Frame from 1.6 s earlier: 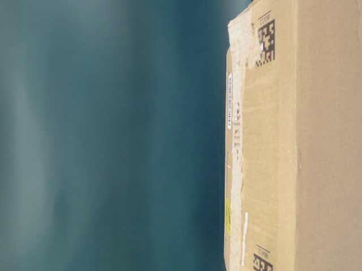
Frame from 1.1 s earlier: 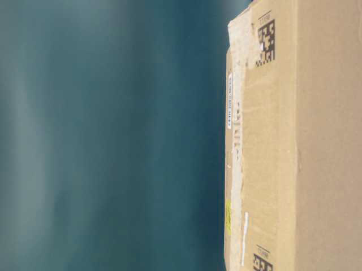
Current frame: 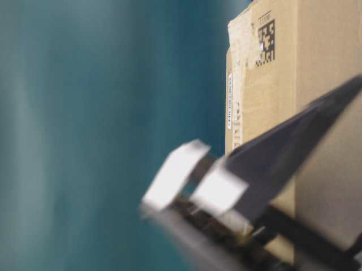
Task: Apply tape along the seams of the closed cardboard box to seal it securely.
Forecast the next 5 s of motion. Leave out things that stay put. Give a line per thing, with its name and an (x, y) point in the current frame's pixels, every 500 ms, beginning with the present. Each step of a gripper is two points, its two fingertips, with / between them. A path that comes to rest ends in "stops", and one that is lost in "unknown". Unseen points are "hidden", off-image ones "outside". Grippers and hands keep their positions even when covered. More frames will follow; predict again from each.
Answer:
strip of brown tape: hidden hidden hidden (330, 14) (290, 49) (238, 95) (185, 140) (223, 146) (236, 153) stops
left gripper: (361, 73)/(361, 155) outside outside (301, 23)/(308, 36) (260, 61)/(267, 72) (208, 109)/(215, 117) (155, 158)/(162, 163) (204, 160)/(209, 169) (237, 185)/(241, 194) stops
right gripper: outside outside outside outside outside outside outside outside outside (86, 35)/(94, 34) (133, 111)/(145, 107)

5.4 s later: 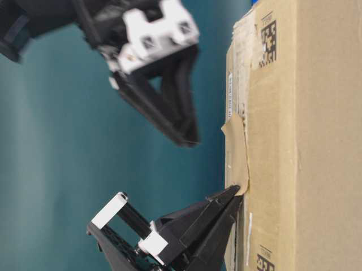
strip of brown tape: (237, 154) (238, 154) (239, 155) (237, 157) (237, 159) (238, 161) (235, 163) (234, 164) (237, 164) (246, 164) (248, 164)
left gripper: (239, 186)/(242, 195) (239, 186)/(242, 195) (229, 180)/(240, 196) (206, 166)/(237, 198) (199, 164)/(235, 203) (199, 184)/(234, 219) (165, 198)/(205, 230) (133, 189)/(147, 197) (188, 165)/(196, 167) (240, 160)/(247, 164) (242, 174)/(248, 176)
right gripper: (182, 145)/(196, 145) (212, 148)/(226, 148) (229, 150)/(243, 151) (228, 151)/(242, 151) (228, 150)/(242, 151) (224, 144)/(237, 145) (192, 127)/(204, 126) (150, 137)/(159, 135) (177, 159)/(184, 158) (227, 174)/(235, 173) (237, 161)/(245, 159)

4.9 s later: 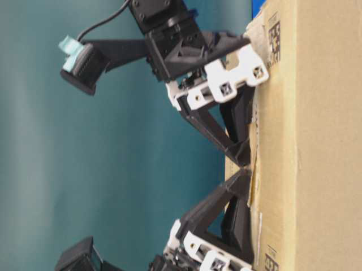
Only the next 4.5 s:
strip of brown tape: (249, 164) (245, 164) (241, 164) (244, 164) (252, 164) (256, 164) (256, 164) (248, 164) (242, 164) (242, 164)
left gripper: (243, 169)/(249, 171) (237, 191)/(243, 194) (221, 186)/(229, 190) (239, 160)/(247, 164) (249, 171)/(257, 174) (252, 182)/(261, 185) (251, 197)/(260, 201) (211, 235)/(219, 238) outside outside
right gripper: (240, 167)/(248, 165) (226, 140)/(235, 139) (195, 137)/(203, 135) (221, 171)/(229, 169) (241, 173)/(248, 171) (251, 152)/(259, 149) (252, 134)/(260, 131) (205, 107)/(213, 105) (152, 38)/(158, 36) outside

